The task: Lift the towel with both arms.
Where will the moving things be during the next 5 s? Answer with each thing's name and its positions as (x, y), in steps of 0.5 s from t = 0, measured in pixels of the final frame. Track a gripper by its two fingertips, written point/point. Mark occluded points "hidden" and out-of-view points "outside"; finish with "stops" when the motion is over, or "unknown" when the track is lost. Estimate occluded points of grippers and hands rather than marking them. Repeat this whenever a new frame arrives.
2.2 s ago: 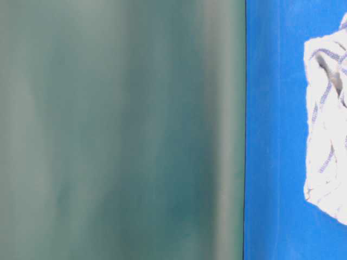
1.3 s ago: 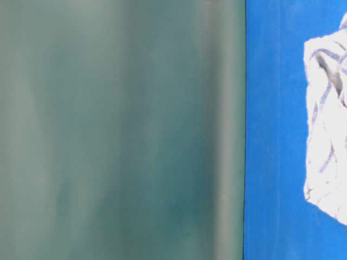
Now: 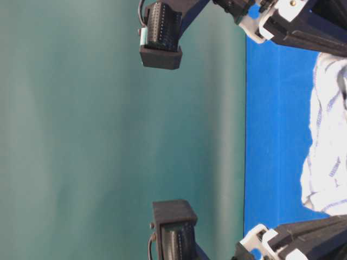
white towel with blue stripes: (332, 129) (312, 133) (201, 127) (130, 133) (121, 131) (319, 103) (319, 103) (319, 103) (319, 103) (318, 103) (268, 112)
left gripper: (346, 218)/(346, 220) (296, 213)/(299, 217) (129, 227)/(132, 232) outside outside (25, 224)/(27, 229) (160, 197)/(169, 209) (300, 168)/(328, 178) (343, 164)/(346, 176) (345, 176)/(346, 180) (222, 193)/(224, 196)
right gripper: (346, 55)/(346, 52) (298, 62)/(302, 58) (120, 54)/(124, 50) outside outside outside (169, 37)/(183, 29) (291, 26)/(314, 18) (327, 32)/(346, 28) (327, 34)/(333, 31) (206, 42)/(210, 39)

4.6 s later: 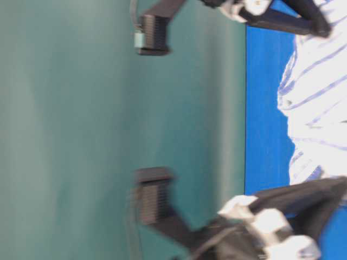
white towel with blue stripes: (318, 103) (256, 115) (161, 132) (157, 140) (223, 141) (289, 142) (301, 142) (301, 142) (301, 143) (287, 145) (273, 146)
left gripper: (345, 179)/(346, 182) (192, 196)/(194, 200) outside outside outside (26, 222)/(30, 226) (135, 216)/(146, 234) (271, 228)/(300, 243) (303, 219)/(346, 225) (283, 224)/(307, 228) (263, 228)/(266, 231)
right gripper: (325, 35)/(330, 31) (177, 44)/(180, 40) outside outside outside (11, 73)/(16, 68) (133, 81)/(138, 78) (265, 97)/(269, 93) (319, 102)/(324, 99) (277, 98)/(281, 94) (233, 94)/(237, 90)

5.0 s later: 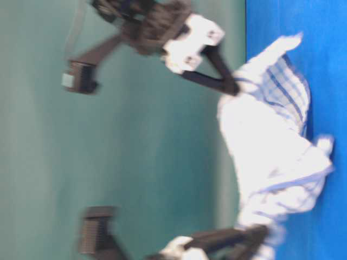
white towel with blue stripes: (274, 146) (147, 135) (47, 138) (46, 140) (256, 143) (316, 145) (316, 146) (317, 147) (280, 142) (232, 134) (175, 129)
left gripper: (264, 228)/(268, 231) (112, 207)/(115, 211) (5, 198)/(8, 203) outside (8, 204)/(13, 210) (91, 211)/(96, 217) (198, 220)/(202, 226) (305, 228)/(308, 235) (272, 220)/(275, 226) (198, 207)/(201, 212) (152, 199)/(155, 203)
right gripper: (234, 94)/(238, 90) (89, 74)/(93, 69) outside outside outside outside outside (346, 92)/(346, 88) (282, 89)/(284, 85) (198, 85)/(201, 81) (146, 82)/(151, 79)

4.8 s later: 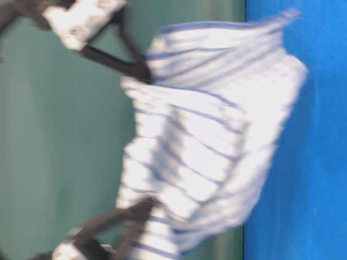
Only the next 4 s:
white towel with blue stripes: (203, 130) (129, 128) (92, 127) (199, 123) (305, 120) stops
left gripper: (152, 199)/(155, 203) outside outside outside (31, 186)/(36, 191) (113, 184)/(122, 189) (189, 187)/(208, 194) (250, 194)/(279, 200) (285, 192)/(318, 198)
right gripper: (146, 82)/(151, 79) outside outside outside (21, 74)/(30, 67) (107, 73)/(113, 68) (200, 76)/(206, 72) (263, 85)/(269, 80) (308, 85)/(315, 80)

